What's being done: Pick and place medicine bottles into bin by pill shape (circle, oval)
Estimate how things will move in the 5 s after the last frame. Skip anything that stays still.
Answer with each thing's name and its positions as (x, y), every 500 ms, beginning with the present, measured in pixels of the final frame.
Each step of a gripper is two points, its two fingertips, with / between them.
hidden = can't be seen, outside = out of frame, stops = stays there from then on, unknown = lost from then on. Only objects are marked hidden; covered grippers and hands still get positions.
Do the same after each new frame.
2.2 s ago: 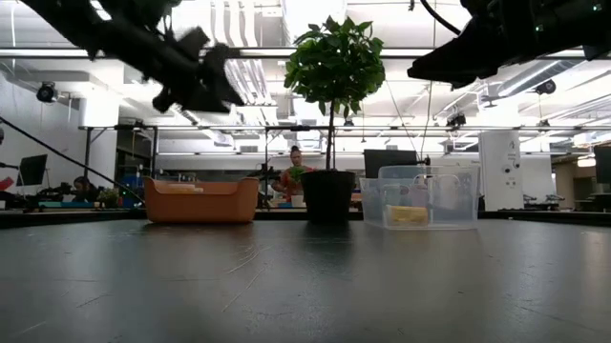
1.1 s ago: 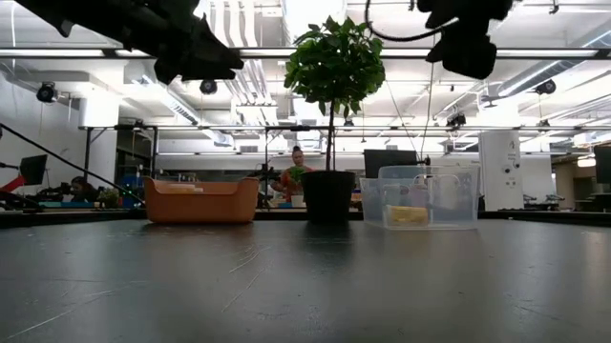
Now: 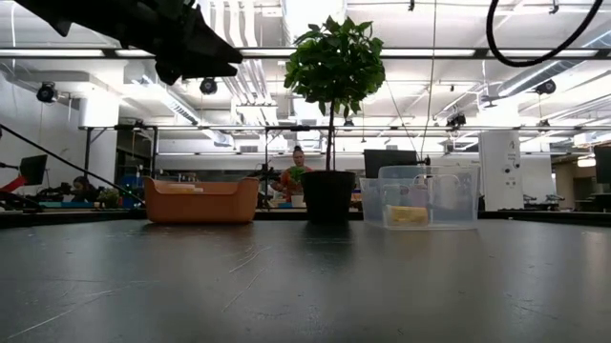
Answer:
amber medicine bottle with white cap: hidden hidden hidden hidden hidden hidden (523, 106) (406, 45) (371, 30) stops
left gripper: (237, 72)/(243, 60) (237, 71)/(244, 59) (237, 70)/(244, 59) (238, 69)/(244, 58) (238, 70)/(245, 59) (239, 71)/(245, 60) (248, 70)/(251, 57) (275, 62)/(271, 45) (313, 51)/(308, 32) (344, 46)/(342, 28) (351, 47)/(352, 31)
right gripper: outside outside outside outside outside outside (523, 75)/(531, 67) (427, 26)/(413, 11) (397, 17)/(388, 0) (394, 21)/(386, 0) (393, 20)/(386, 0)

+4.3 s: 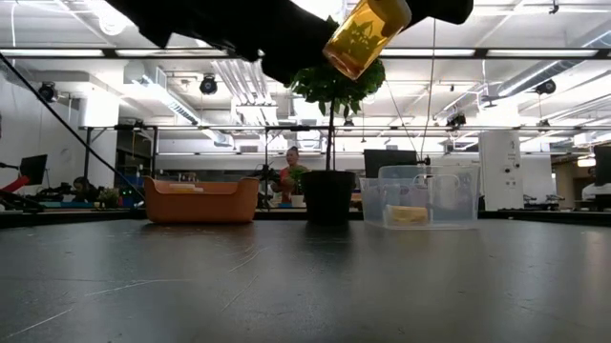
amber medicine bottle with white cap: (368, 33) (367, 32) (366, 31) (364, 23) hidden hidden hidden hidden hidden hidden (307, 26)
left gripper: (342, 46)/(338, 27) (348, 47)/(348, 29) (355, 47)/(359, 32) (356, 41)/(361, 27) outside outside outside outside outside outside (304, 11)/(306, 0)
right gripper: (394, 21)/(387, 0) (393, 20)/(386, 0) (392, 19)/(385, 0) (391, 15)/(385, 0) outside outside outside outside outside outside (307, 27)/(303, 11)

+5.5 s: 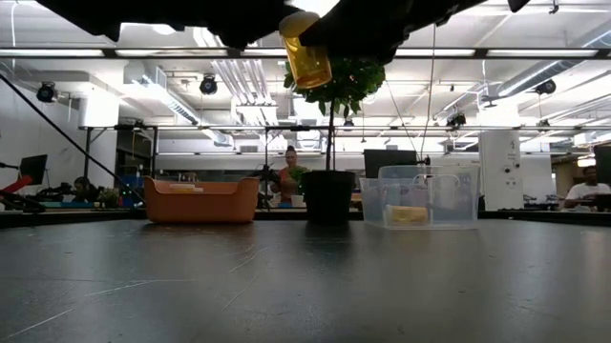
amber medicine bottle with white cap: (305, 50) (305, 50) (306, 52) (304, 60) (295, 86) (270, 129) (233, 151) (234, 168) (230, 189) (227, 200) (226, 201)
left gripper: (305, 30)/(307, 12) (311, 34)/(317, 17) (312, 35)/(317, 18) (310, 42)/(315, 29) (301, 71)/(308, 63) (276, 116)/(287, 114) (233, 139)/(249, 139) (230, 160)/(248, 162) (221, 180)/(244, 181) (219, 183)/(249, 180) (231, 136)/(254, 132)
right gripper: (305, 50)/(299, 39) (305, 50)/(298, 39) (305, 51)/(298, 40) (307, 55)/(300, 41) (330, 56)/(323, 39) (366, 54)/(362, 38) (386, 70)/(382, 55) (387, 73)/(383, 59) (388, 75)/(384, 61) (388, 76)/(384, 62) (393, 79)/(391, 68)

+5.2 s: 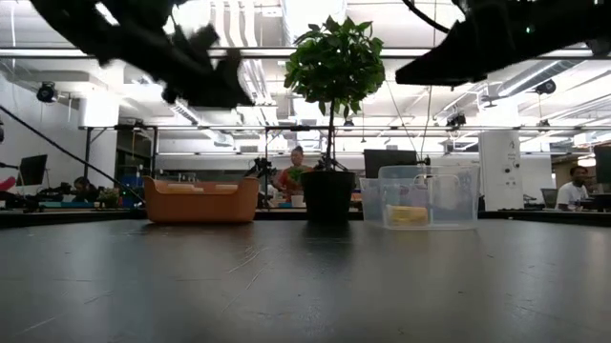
left gripper: (237, 107)/(254, 104) (210, 52)/(217, 47) (160, 53)/(168, 48) (154, 58)/(161, 52) (148, 63)/(155, 57) (141, 68)/(148, 62) (142, 74)/(149, 69) (143, 81)/(151, 75) (144, 85)/(152, 79) stops
right gripper: (396, 81)/(395, 72) (414, 78)/(419, 71) (444, 78)/(450, 71) (453, 77)/(460, 69) (462, 76)/(470, 67) (472, 75)/(480, 65) stops

